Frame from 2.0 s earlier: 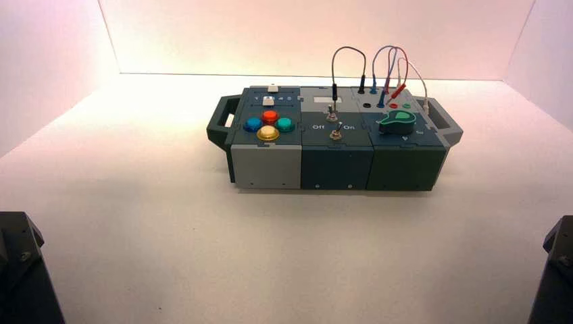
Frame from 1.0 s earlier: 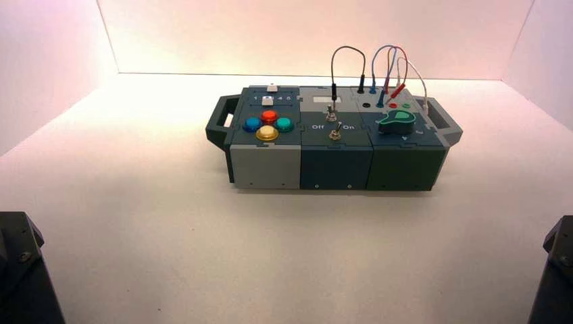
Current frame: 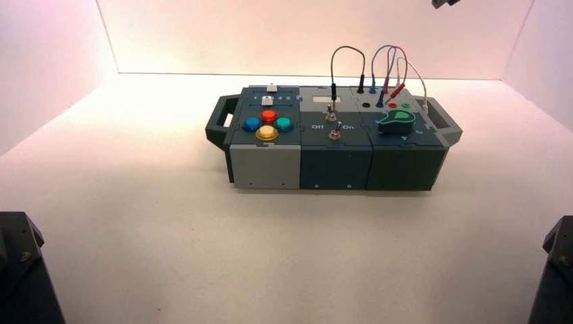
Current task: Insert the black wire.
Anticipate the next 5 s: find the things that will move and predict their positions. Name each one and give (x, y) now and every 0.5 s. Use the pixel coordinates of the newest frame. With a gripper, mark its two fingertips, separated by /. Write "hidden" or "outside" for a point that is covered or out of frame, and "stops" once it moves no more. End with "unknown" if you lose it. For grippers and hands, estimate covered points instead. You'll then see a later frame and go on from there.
black wire: (347, 72) (347, 72) (347, 72) (347, 72) (347, 72) (347, 72) (347, 72) (347, 72) (349, 70) (356, 69) (363, 69)
robot's left gripper: outside outside outside outside outside outside outside outside outside stops
robot's right gripper: outside (368, 16)/(424, 14) (339, 52)/(392, 48) (323, 65)/(374, 60) (313, 84)/(362, 78) (311, 89)/(353, 83) (319, 88)/(348, 83) (329, 91)/(338, 90) (331, 89)/(339, 87) (341, 81)/(349, 79) (362, 78)/(370, 76)

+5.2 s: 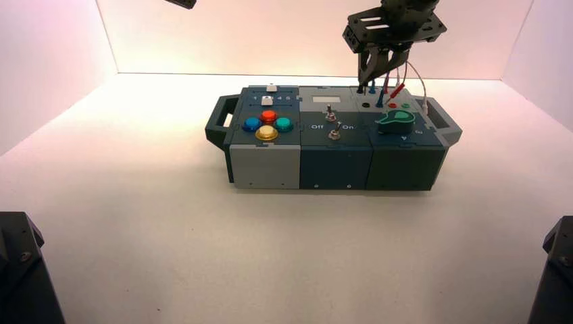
robot's right gripper: (361, 77)/(369, 75) (361, 83)/(370, 81) (360, 87)/(369, 84) (362, 87)/(370, 85) (362, 88)/(370, 86) (364, 90)/(372, 88) (364, 89)/(372, 87) (365, 88)/(374, 86) (363, 87)/(372, 85) (362, 87)/(371, 86) (361, 91)/(370, 89)

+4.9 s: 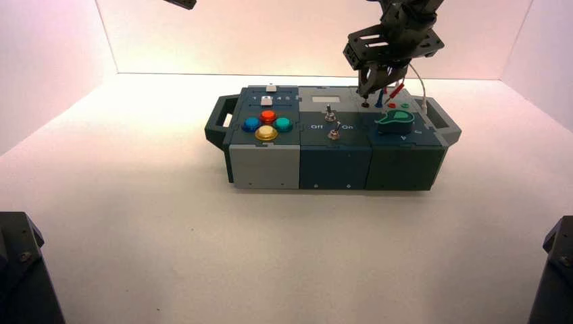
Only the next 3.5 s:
black wire: (367, 73) (366, 73) (369, 76) (371, 77) (380, 83) stops
control box with buttons and switches: (334, 138) (332, 138) (336, 139) (337, 140) (343, 146) stops
robot's left gripper: (174, 3)/(174, 3) (174, 3)/(174, 3) (173, 3)/(174, 3) (173, 3)/(173, 3) (174, 4)/(174, 4) outside (171, 22)/(171, 22) (171, 32)/(171, 32)
robot's right gripper: (361, 90)/(369, 88) (360, 95)/(368, 93) (365, 100)/(374, 98) (366, 101)/(374, 99) (372, 95)/(389, 90) (378, 56)/(413, 45) (395, 66)/(427, 54) (394, 66)/(426, 55)

